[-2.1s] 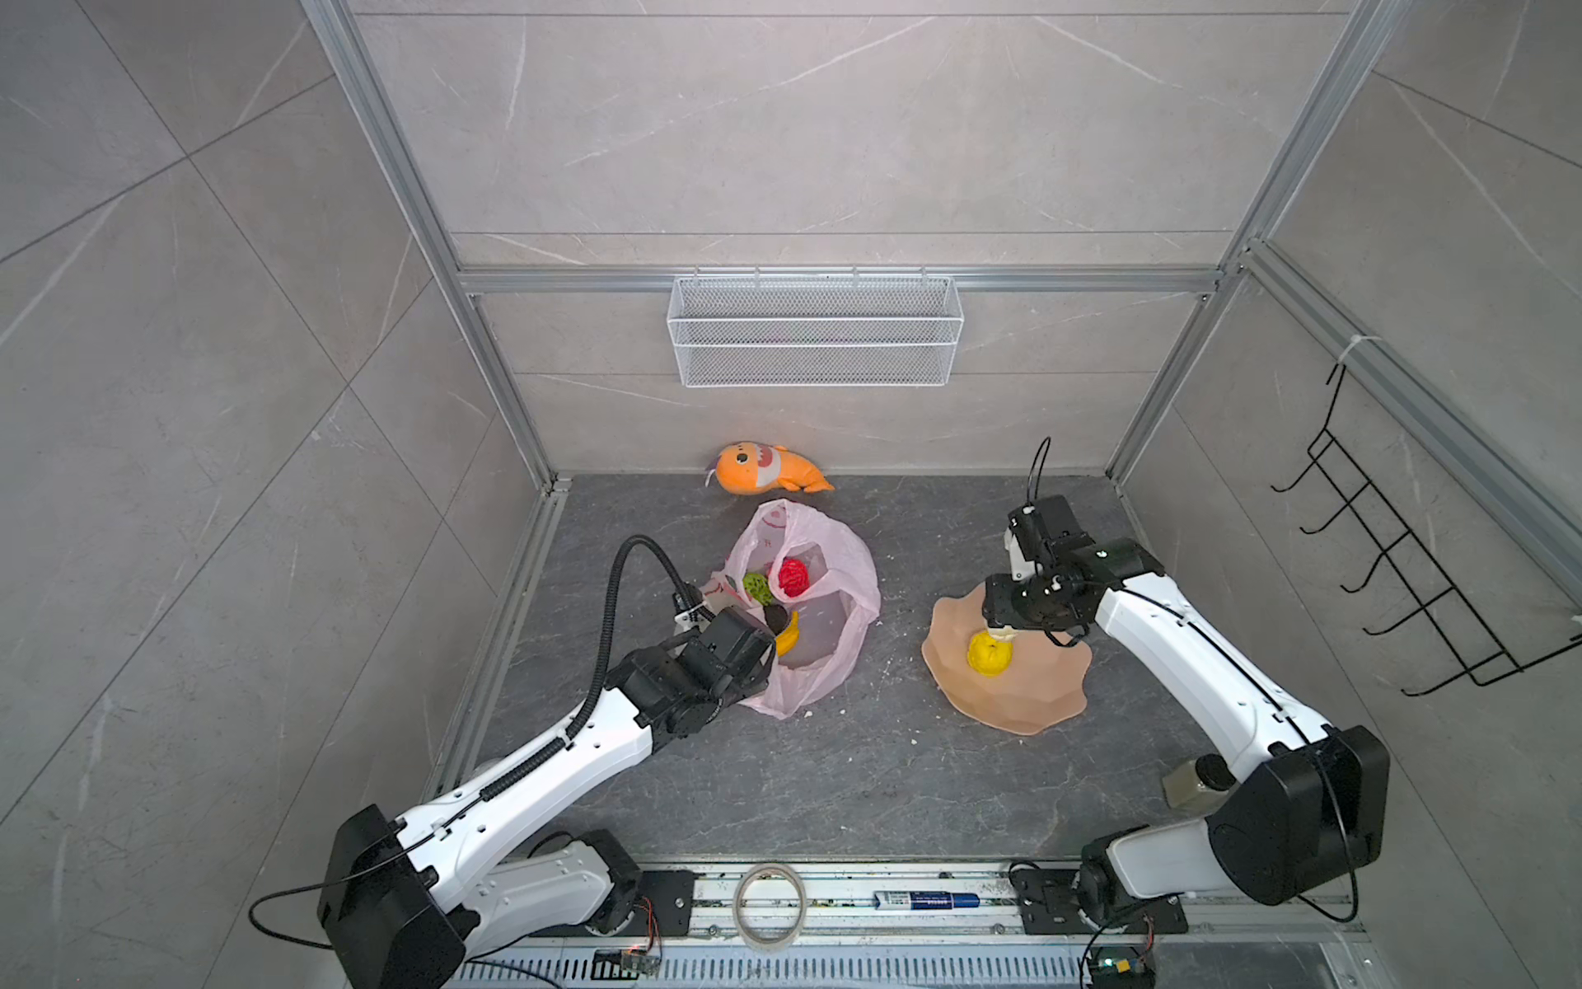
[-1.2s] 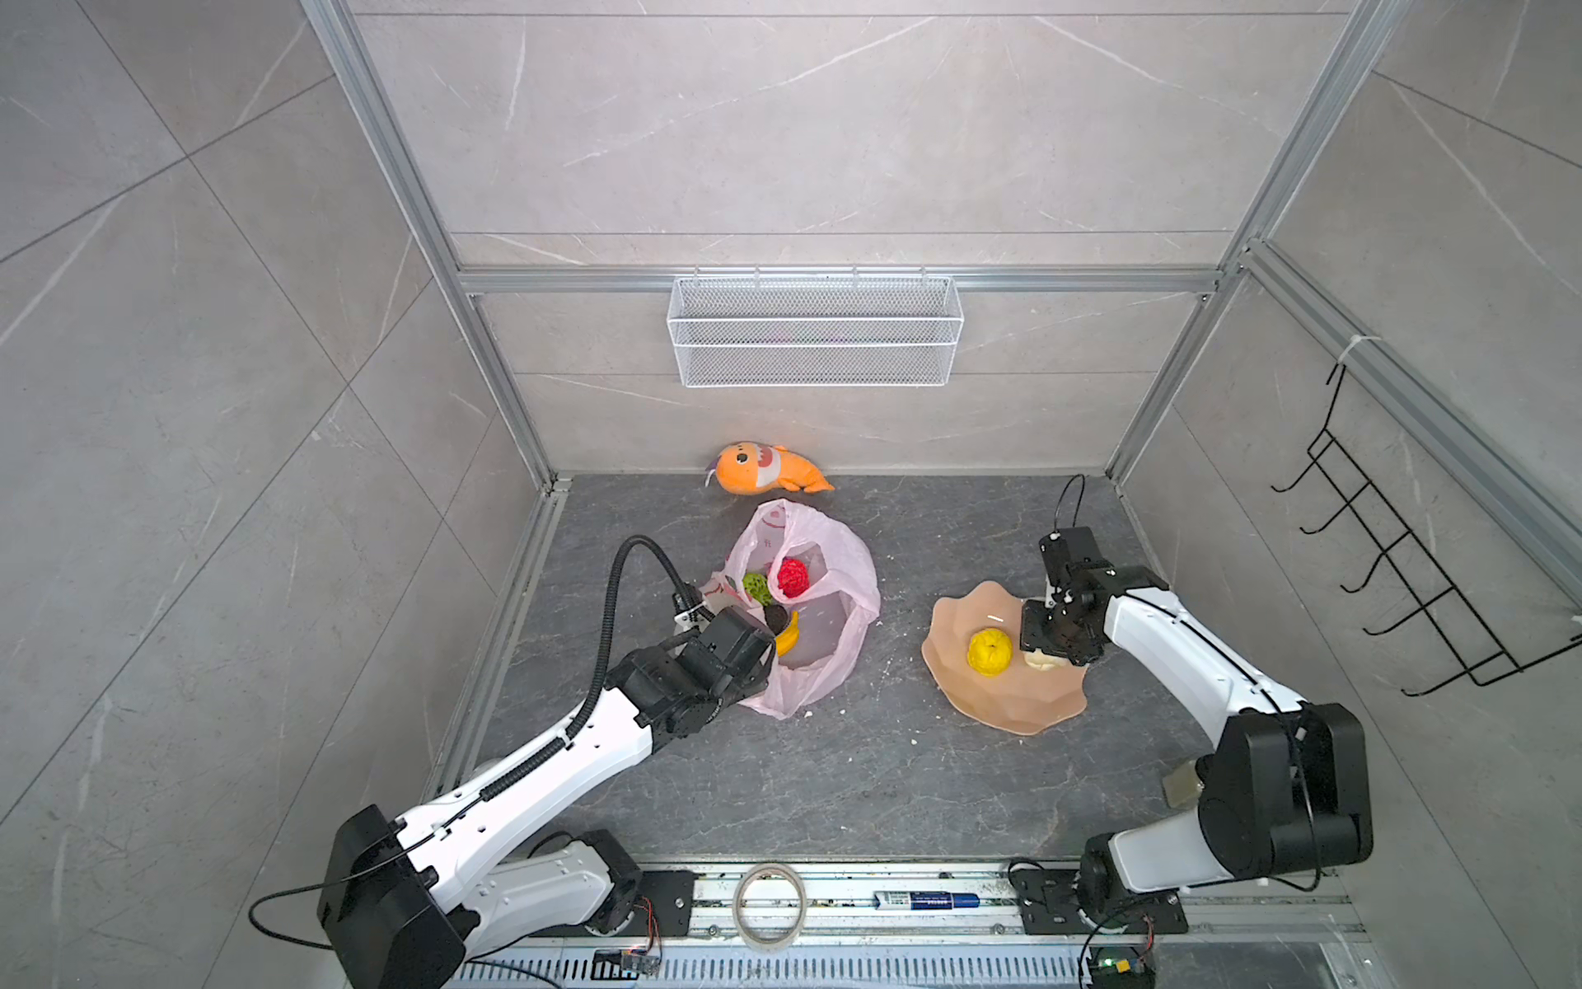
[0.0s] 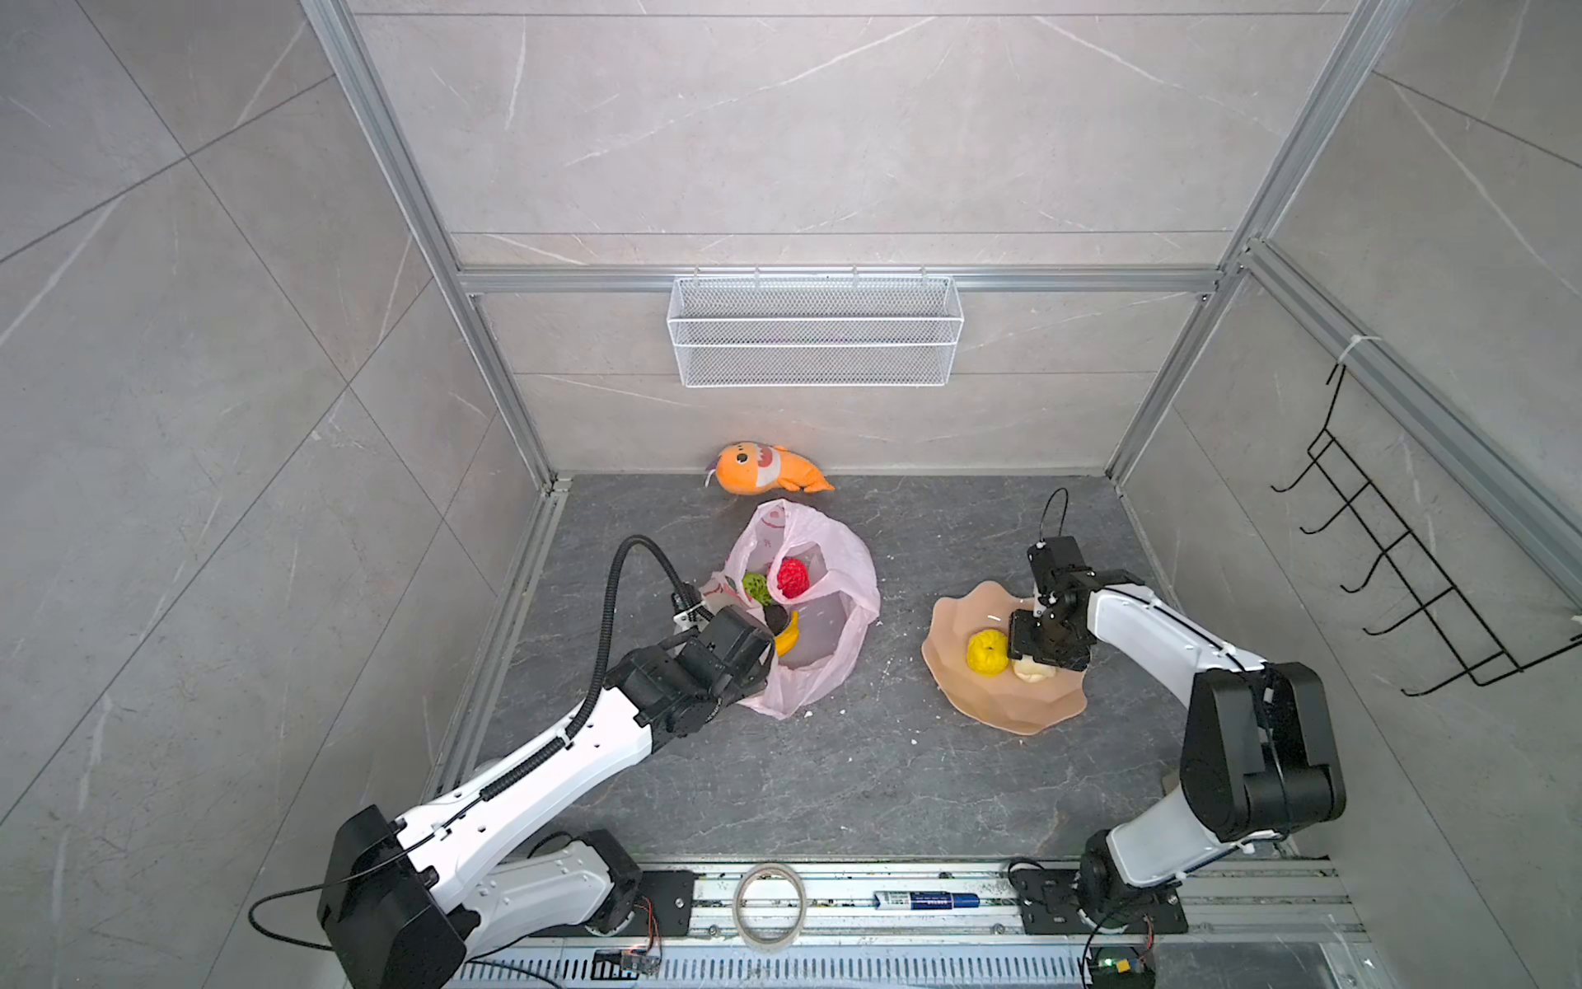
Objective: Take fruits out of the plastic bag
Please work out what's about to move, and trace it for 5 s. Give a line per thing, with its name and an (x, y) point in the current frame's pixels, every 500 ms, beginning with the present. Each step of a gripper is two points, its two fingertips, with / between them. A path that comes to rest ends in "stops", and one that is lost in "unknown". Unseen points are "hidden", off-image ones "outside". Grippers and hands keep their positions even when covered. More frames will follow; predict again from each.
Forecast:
robot's left gripper: (734, 669)/(735, 668) (734, 669)/(735, 668) (733, 669)/(734, 669) (716, 706)/(717, 706) (709, 716)/(711, 716) (702, 718)/(703, 717) (688, 724)/(689, 724) (698, 709)/(699, 708) (705, 702)/(706, 701) stops
robot's right gripper: (1014, 652)/(1053, 659) (1012, 651)/(1056, 659) (1016, 633)/(1062, 641) (896, 599)/(934, 592) (762, 623)/(790, 615) (746, 641)/(767, 635) (742, 631)/(783, 622) (756, 591)/(797, 583) (770, 574)/(811, 566) stops

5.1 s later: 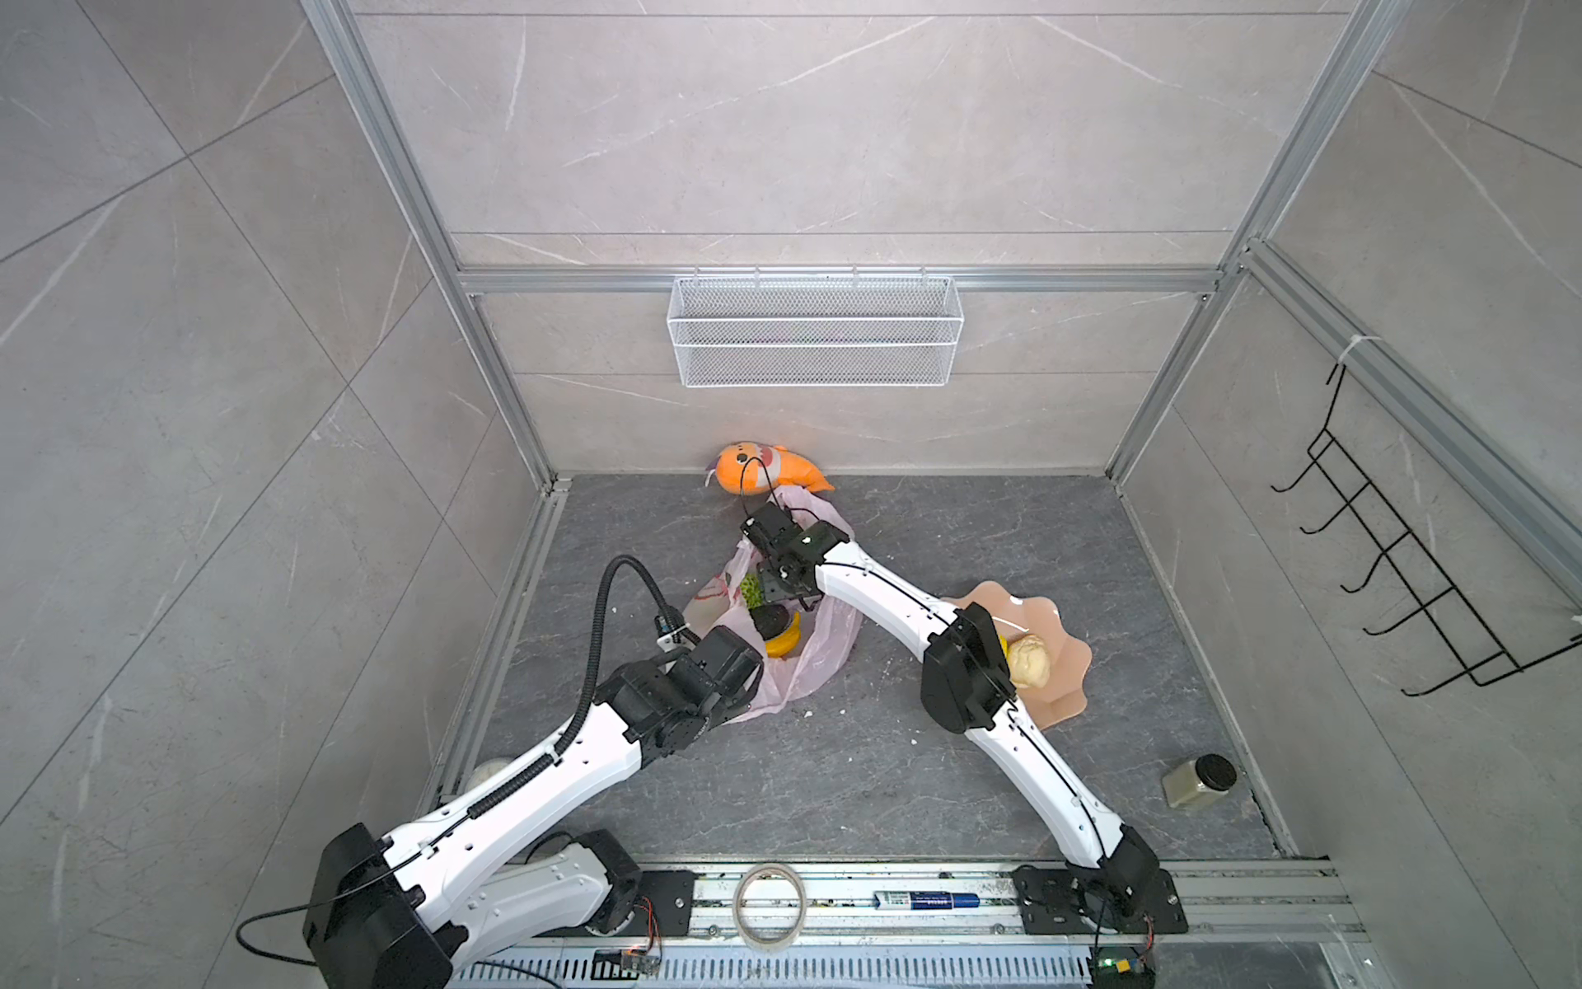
red strawberry: hidden hidden hidden hidden (801, 586) (900, 579) (990, 595) (1019, 612) (1021, 621) stops
robot's left gripper: (713, 695)/(715, 694) (716, 694)/(717, 694) (718, 691)/(719, 690) (721, 688)/(722, 687) (725, 683)/(726, 682) (729, 677)/(730, 677) stops
robot's right gripper: (773, 586)/(809, 579) (777, 592)/(807, 584) (770, 589)/(801, 579) (784, 616)/(816, 605) (794, 605)/(826, 594) (888, 594)/(923, 587) (985, 604)/(1023, 606) (1009, 617)/(1046, 622) (1009, 621)/(1044, 626) stops

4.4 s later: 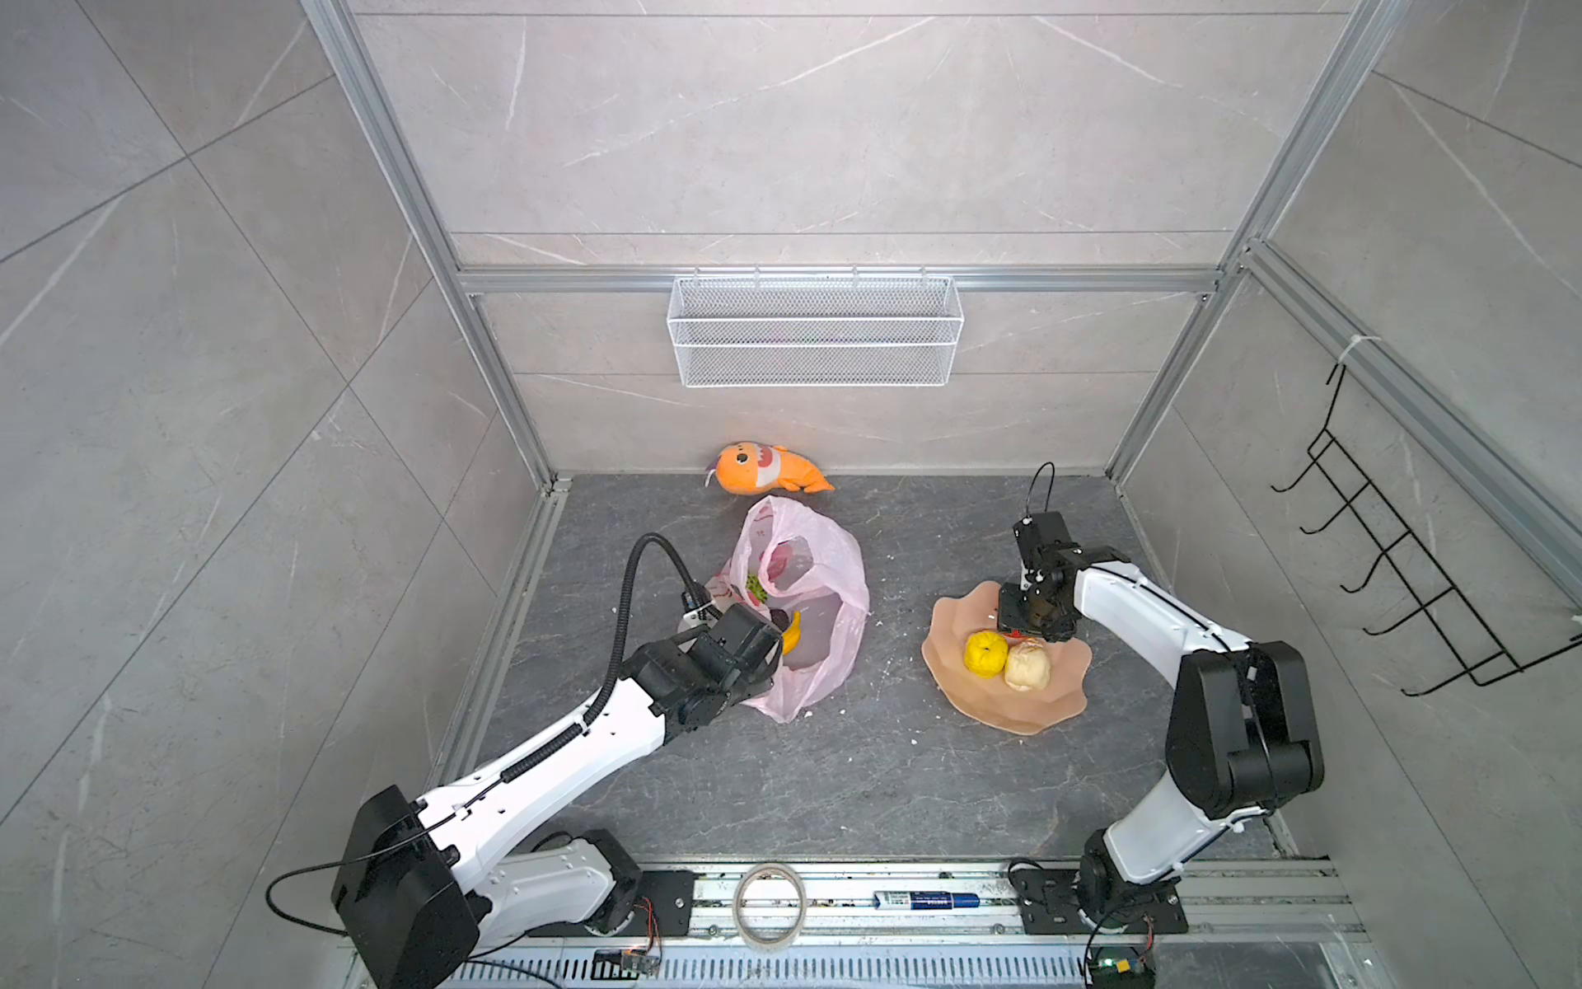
robot's left gripper: (739, 671)/(740, 670) (739, 671)/(740, 670) (739, 671)/(740, 670) (739, 671)/(740, 670) (707, 681)/(708, 680) (680, 707)/(681, 707) (677, 710)/(678, 710) (676, 712)/(677, 712) (675, 707)/(676, 706) (678, 687)/(679, 686) (685, 676)/(687, 675)
robot's right gripper: (1004, 624)/(1039, 629) (1001, 627)/(1036, 632) (998, 627)/(1037, 633) (1001, 618)/(1046, 626) (928, 604)/(970, 601) (744, 605)/(774, 595) (711, 602)/(733, 597) (725, 594)/(749, 589) (734, 596)/(774, 586) stops

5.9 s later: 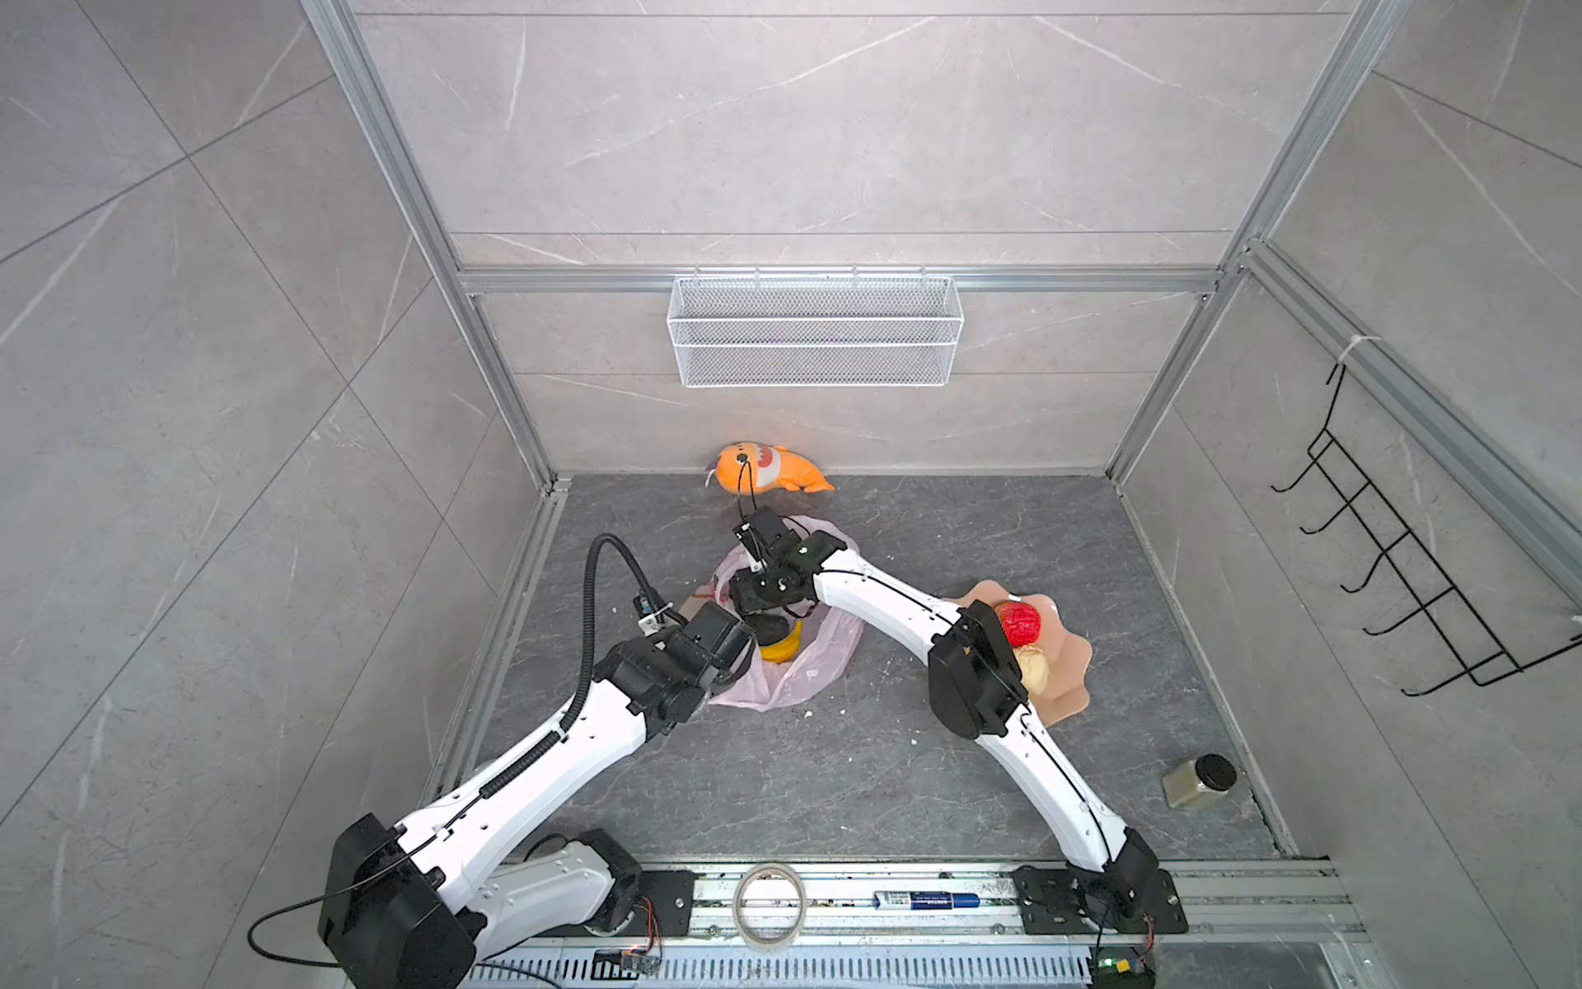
bumpy green fruit: hidden hidden hidden (811, 584) hidden hidden (1056, 650) stops
robot's right gripper: (733, 599)/(767, 591) (744, 586)/(779, 578) (766, 604)/(801, 594) (817, 594)/(853, 582) (964, 614)/(1006, 612) (1029, 627)/(1072, 635) (1042, 635)/(1084, 645) (1045, 645)/(1086, 656) (1039, 647)/(1081, 658) (1035, 645)/(1084, 658) (1036, 624)/(1087, 639)

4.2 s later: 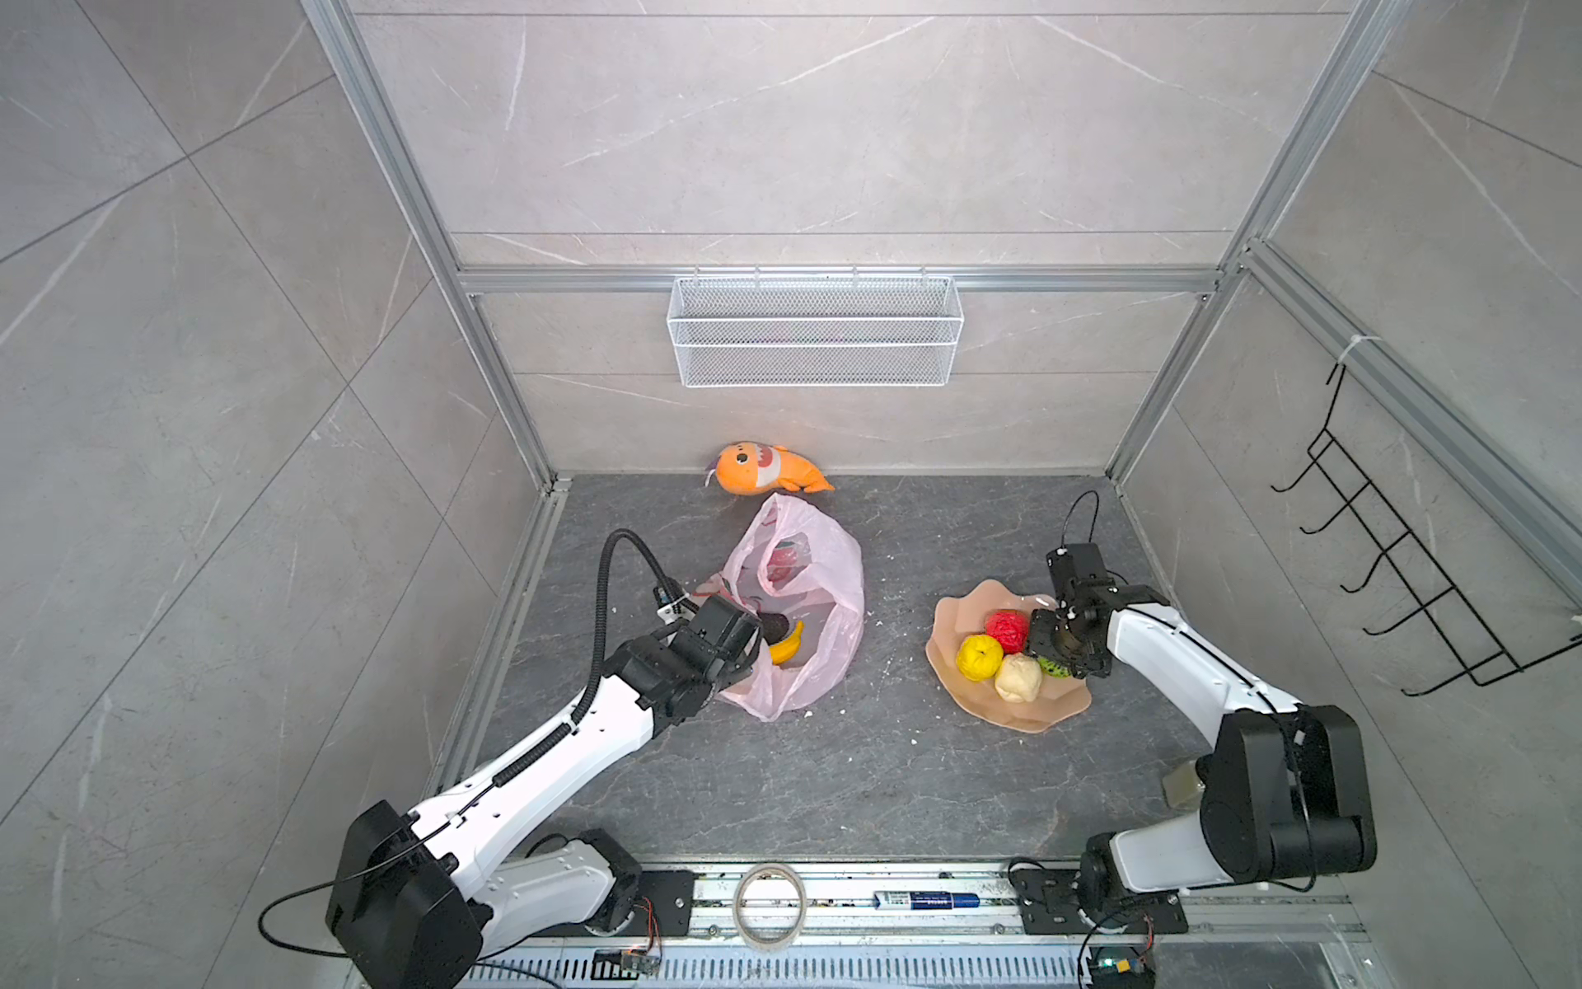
pink plastic bag: (788, 608) (788, 608) (784, 612) (775, 618) (766, 623) (755, 620) (749, 617) (750, 613) (752, 614) stops
yellow banana: (784, 645) (784, 645) (778, 648) (769, 652) (760, 655) (752, 655) (745, 655) (742, 654) (746, 659) (755, 663) (766, 665)
robot's left gripper: (714, 660)/(715, 659) (715, 660)/(716, 660) (703, 667)/(705, 667) (670, 700)/(671, 699) (651, 715)/(652, 714) (633, 717)/(635, 716) (624, 710)/(626, 709) (630, 704)/(631, 703) (636, 699)/(637, 698) stops
robot's right gripper: (1037, 647)/(1082, 659) (1036, 642)/(1086, 656) (1002, 605)/(1048, 615) (787, 598)/(820, 590) (728, 632)/(752, 625) (707, 619)/(735, 610) (695, 625)/(739, 606) (692, 626)/(736, 608) (699, 626)/(734, 612) (704, 631)/(737, 616) (708, 620)/(741, 602)

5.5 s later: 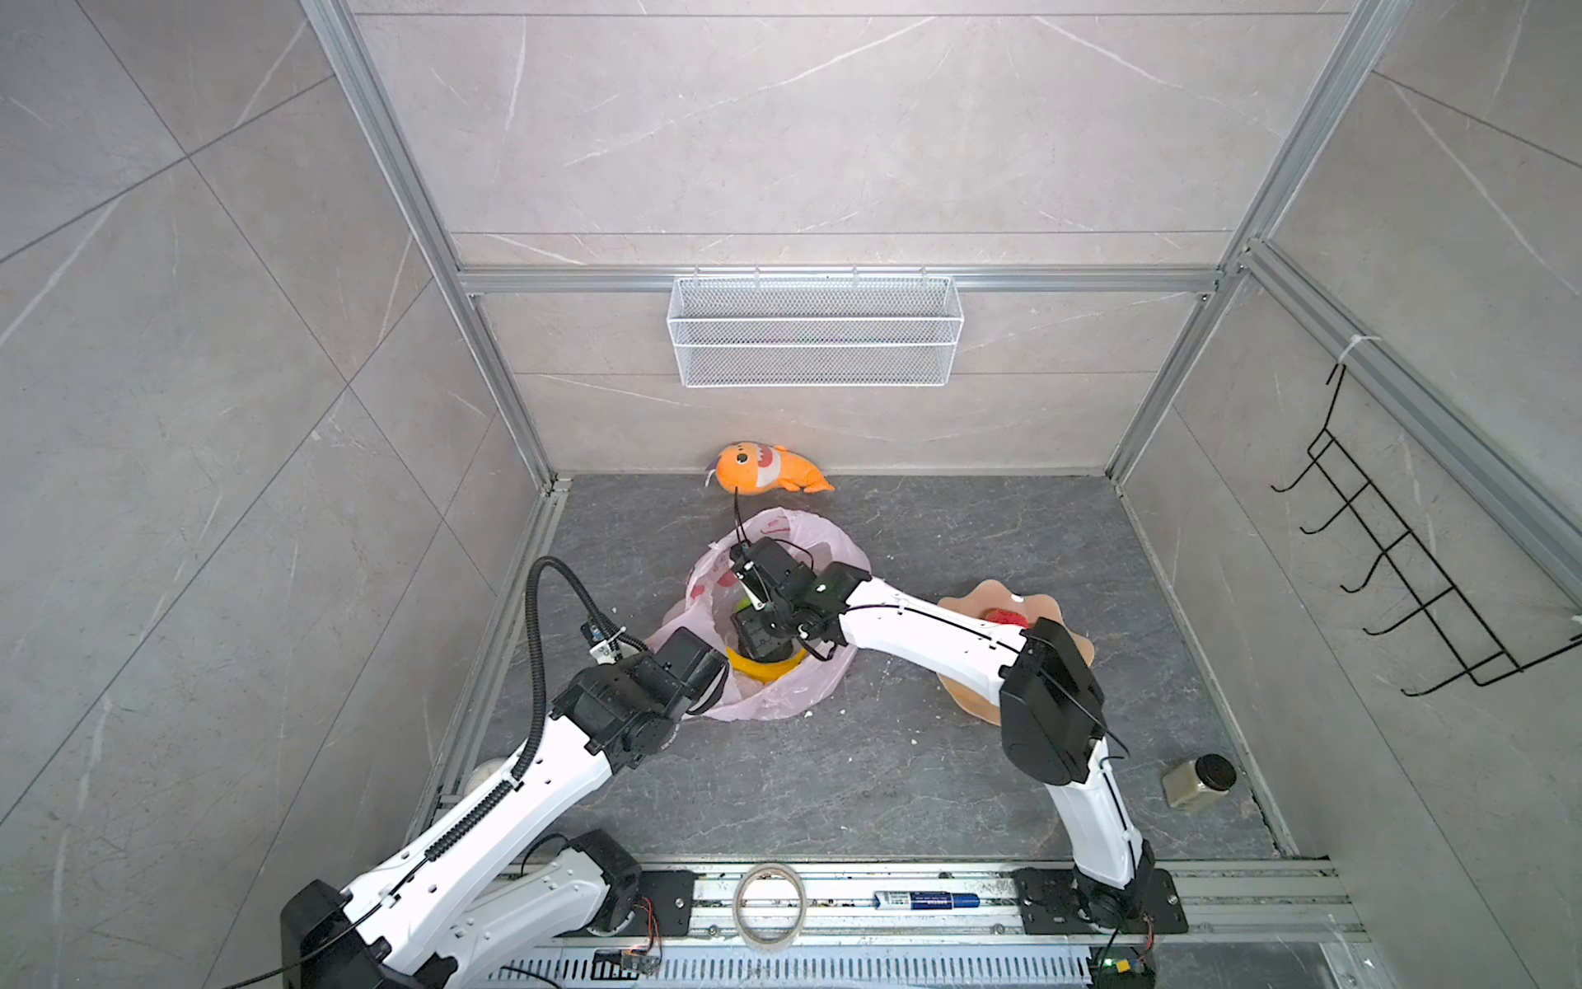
smooth green fruit: (747, 608) (786, 596) (843, 585) (917, 581) hidden hidden hidden hidden hidden (969, 618) (969, 618)
robot's left gripper: (646, 692)/(647, 691) (658, 680)/(659, 679) (686, 664)/(687, 663) stops
robot's right gripper: (742, 633)/(776, 613) (748, 621)/(782, 600) (825, 607)/(862, 588) (923, 597)/(964, 589) (933, 606)/(972, 603) (945, 610)/(984, 607) (952, 610)/(990, 608) stops

